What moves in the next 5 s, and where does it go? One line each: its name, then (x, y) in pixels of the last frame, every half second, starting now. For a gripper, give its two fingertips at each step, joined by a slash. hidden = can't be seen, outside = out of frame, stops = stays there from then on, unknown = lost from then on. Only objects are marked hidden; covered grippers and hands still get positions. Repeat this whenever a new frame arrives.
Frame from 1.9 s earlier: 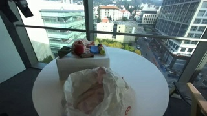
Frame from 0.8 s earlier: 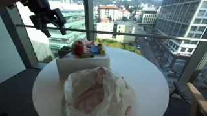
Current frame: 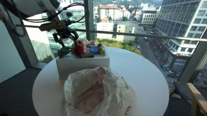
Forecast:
red radish plush with green leaves: (73, 51) (73, 51) (73, 51) (70, 46) (71, 34) (75, 58) (78, 75) (81, 85) (85, 93) (89, 101) (89, 101)
gripper: (76, 45)/(65, 47) (83, 47)/(72, 50) (81, 50)/(75, 52) (75, 42)/(73, 43) (75, 26)/(72, 27) (84, 47)/(81, 47) (85, 74)/(82, 74) (91, 80)/(88, 79) (96, 85)/(91, 83) (94, 61)/(81, 59) (84, 37)/(70, 39)

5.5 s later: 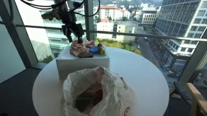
small metallic flashlight with strap: (86, 55) (86, 55) (86, 55) (86, 54) (86, 54) (85, 57) (84, 69) (87, 80) hidden hidden hidden
gripper: (81, 43)/(72, 42) (85, 53)/(80, 49) (86, 55)/(82, 52) (87, 57)/(85, 56) (84, 50)/(83, 49) (84, 49)/(83, 49) (81, 74)/(80, 72) (86, 85)/(85, 82) (97, 85)/(93, 80) (97, 66)/(89, 60) (83, 49)/(75, 46)

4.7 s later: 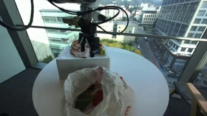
pale pink cloth: (81, 48) (81, 48) (81, 48) (81, 49) (82, 49) (79, 48) (74, 40) (71, 33) (64, 36) (55, 50) (68, 68)
gripper: (93, 58)/(84, 53) (78, 46)/(71, 42) (73, 43)/(69, 39) (83, 46)/(79, 44) (85, 51)/(82, 50) (80, 50)/(79, 49) (74, 35)/(74, 35) (73, 28)/(73, 28) (66, 26)/(66, 25) (55, 40)/(56, 39) (72, 58)/(72, 56)

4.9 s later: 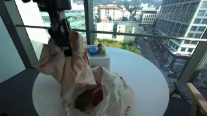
pale pink cloth: (68, 66) (74, 80) (82, 89) (89, 92) (93, 92) (93, 91) (93, 91) (93, 90) stops
gripper: (70, 56)/(71, 54) (77, 74)/(77, 72) (89, 82)/(89, 80) (98, 89)/(97, 88) (100, 92)/(97, 88) (101, 74)/(94, 67) (107, 73)/(98, 66) (115, 78)/(105, 73) (120, 82)/(109, 77) (116, 87)/(108, 81) (112, 86)/(110, 84)

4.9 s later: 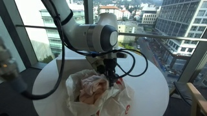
white plastic shopping bag: (99, 94) (99, 93) (99, 91) stops
gripper: (112, 86)/(109, 84) (115, 77)/(115, 76) (121, 57)/(120, 56) (112, 58)/(108, 57) (95, 49)/(86, 47) (85, 43)/(78, 40) (89, 50)/(82, 46) (94, 52)/(86, 48) (96, 54)/(88, 49) (96, 54)/(91, 51) (92, 54)/(90, 53)

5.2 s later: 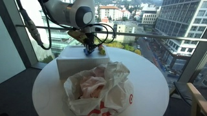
small blue block: (89, 51) (86, 48) (88, 55) (92, 72) (98, 84) (97, 82) stops
gripper: (90, 54)/(89, 53) (86, 49)/(85, 48) (86, 52)/(86, 52) (91, 73)/(90, 72) (98, 87)/(97, 86) (101, 84)/(95, 79) (99, 58)/(89, 54) (94, 49)/(83, 48) (101, 45)/(88, 47) (107, 49)/(95, 51) (109, 51)/(99, 54)

